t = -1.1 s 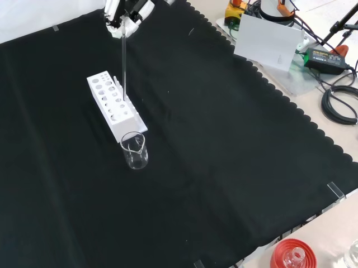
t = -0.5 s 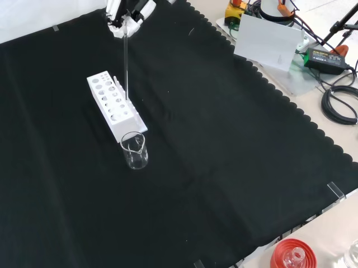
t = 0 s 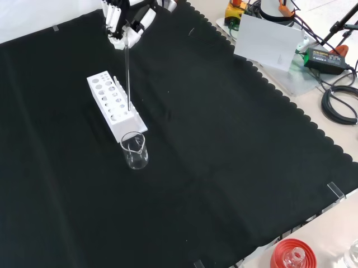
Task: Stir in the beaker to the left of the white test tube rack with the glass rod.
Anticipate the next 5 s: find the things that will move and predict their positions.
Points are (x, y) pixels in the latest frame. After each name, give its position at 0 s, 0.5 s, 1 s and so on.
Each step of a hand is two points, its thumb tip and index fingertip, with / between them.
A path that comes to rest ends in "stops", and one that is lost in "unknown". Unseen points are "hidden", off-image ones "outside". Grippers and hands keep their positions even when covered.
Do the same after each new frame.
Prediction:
glass rod: (128, 69) (126, 79) (125, 89) (127, 98) (131, 107) (135, 117) (134, 122) (127, 123) (125, 121) (130, 124) (127, 130)
white five-fingered robot hand: (129, 43)/(122, 45) (128, 53)/(121, 55) (126, 63)/(119, 66) (127, 73)/(120, 76) (130, 84)/(123, 87) (133, 94)/(126, 98) (133, 101)/(126, 104) (125, 102)/(118, 106) (122, 101)/(115, 105) (128, 104)/(121, 107) (125, 110)/(119, 114)

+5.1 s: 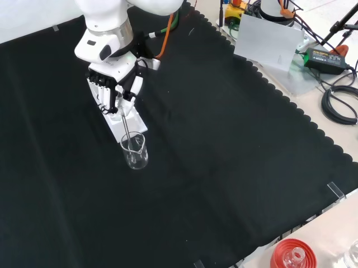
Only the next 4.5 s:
glass rod: (127, 131) (126, 128) (127, 120) (131, 119) (128, 124) (122, 125) (127, 119) (134, 119) (135, 126) (134, 128)
white five-fingered robot hand: (125, 112)/(118, 116) (123, 108)/(116, 112) (125, 99)/(118, 103) (129, 97)/(122, 101) (125, 103)/(118, 107) (119, 105)/(112, 108) (124, 98)/(117, 101) (132, 98)/(126, 101) (133, 107)/(127, 110) (133, 108)/(126, 112)

